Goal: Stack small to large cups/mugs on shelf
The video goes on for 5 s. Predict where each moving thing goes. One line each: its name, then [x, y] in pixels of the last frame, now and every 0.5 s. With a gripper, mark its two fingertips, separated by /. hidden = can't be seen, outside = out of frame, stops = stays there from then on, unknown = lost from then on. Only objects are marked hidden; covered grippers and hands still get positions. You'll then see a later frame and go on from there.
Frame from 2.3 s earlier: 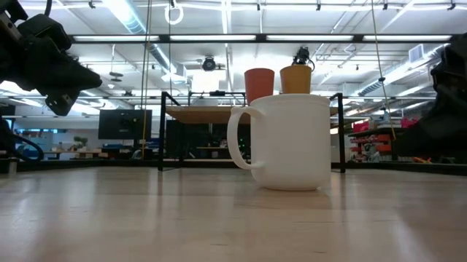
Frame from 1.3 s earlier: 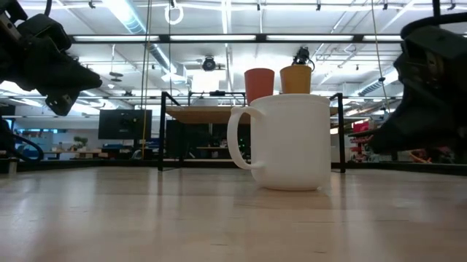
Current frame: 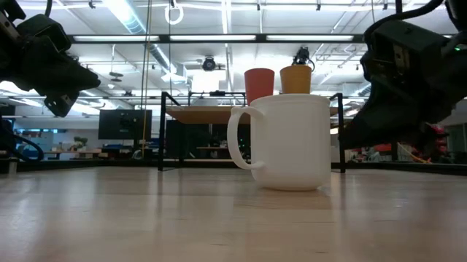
white mug: [285, 142] [285, 142] [279, 142] [255, 142] [252, 142] [242, 142] stops
robot's left gripper: [98, 85]/[96, 81] [98, 85]/[96, 81] [98, 85]/[96, 81] [98, 85]/[96, 81] [98, 85]/[96, 81] [98, 85]/[96, 81] [99, 86]/[96, 82] [104, 91]/[102, 85] [125, 57]/[122, 50] [158, 87]/[158, 81] [165, 102]/[165, 97]
robot's right gripper: [334, 134]/[337, 138] [330, 138]/[332, 142] [320, 122]/[321, 127] [295, 112]/[296, 115] [289, 115]/[290, 117] [268, 102]/[269, 104] [278, 119]/[279, 121] [295, 139]/[296, 140] [300, 143]/[301, 144] [320, 153]/[320, 154] [354, 156]/[354, 157]

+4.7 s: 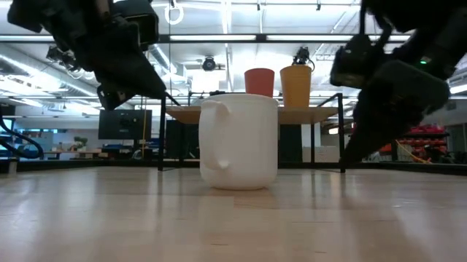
robot's left gripper: [160, 93]/[160, 89] [173, 106]/[174, 100] [186, 94]/[187, 86] [193, 100]/[195, 93] [195, 114]/[197, 106] [208, 102]/[210, 89] [207, 102]/[209, 89] [206, 103]/[209, 90] [205, 109]/[209, 95] [219, 97]/[223, 81] [217, 119]/[221, 104]
robot's right gripper: [334, 158]/[334, 158] [359, 154]/[359, 154] [378, 137]/[378, 137] [387, 134]/[387, 134] [386, 133]/[385, 134] [358, 126]/[358, 127] [321, 126]/[321, 127] [313, 131]/[314, 132] [301, 127]/[301, 128] [295, 122]/[295, 123] [273, 158]/[274, 159]

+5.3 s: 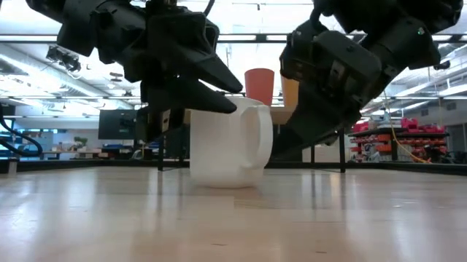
white mug: [231, 142] [231, 142] [235, 142] [240, 143] stops
robot's left gripper: [225, 107]/[229, 91] [226, 108]/[231, 92] [229, 115]/[234, 100] [219, 115]/[223, 100] [224, 121]/[228, 109] [228, 118]/[232, 105] [232, 127]/[237, 113] [243, 131]/[245, 119] [240, 126]/[242, 117] [241, 123]/[244, 115] [242, 122]/[244, 117]
robot's right gripper: [264, 144]/[264, 145] [271, 145]/[272, 146] [245, 110]/[245, 111] [283, 151]/[282, 152] [276, 143]/[275, 144] [249, 117]/[249, 119] [238, 107]/[238, 108] [243, 113]/[243, 114] stops

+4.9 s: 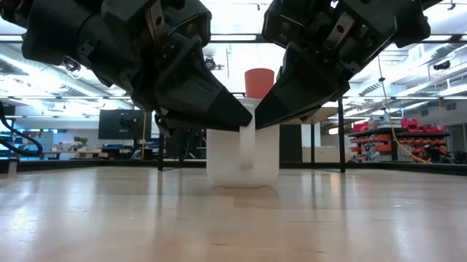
white mug: [243, 143] [243, 138] [243, 134] [246, 117] [231, 66] [209, 60] [211, 74] [219, 85] [225, 92] stops
robot's left gripper: [242, 122]/[243, 117] [245, 118]/[245, 117] [246, 116]/[246, 115] [256, 99]/[256, 99] [238, 40]/[238, 40] [214, 31]/[214, 31] [220, 44]/[220, 44] [235, 66]/[235, 66] [236, 79]/[236, 79] stops
robot's right gripper: [241, 114]/[241, 115] [245, 118]/[245, 119] [269, 113]/[268, 115] [336, 69]/[336, 70] [373, 68]/[373, 69] [378, 73]/[377, 73] [373, 80]/[372, 81] stops

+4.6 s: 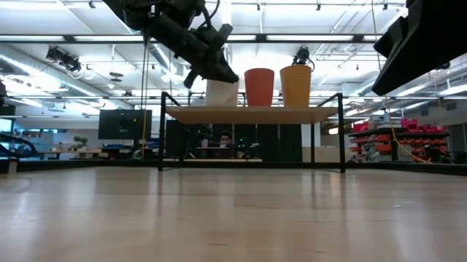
robot's left gripper: [235, 79]/[236, 79] [235, 80]/[237, 78] [235, 79]/[237, 78] [234, 80]/[238, 76] [231, 76]/[235, 72] [216, 56]/[220, 51] [176, 37]/[180, 32] outside outside outside outside
robot's right gripper: [371, 83]/[370, 83] [371, 83]/[370, 83] [371, 83]/[370, 84] [371, 83]/[370, 84] [371, 83]/[370, 84] [372, 84]/[371, 85] [372, 84]/[371, 85] [390, 69]/[389, 70] [403, 7]/[402, 8] outside outside

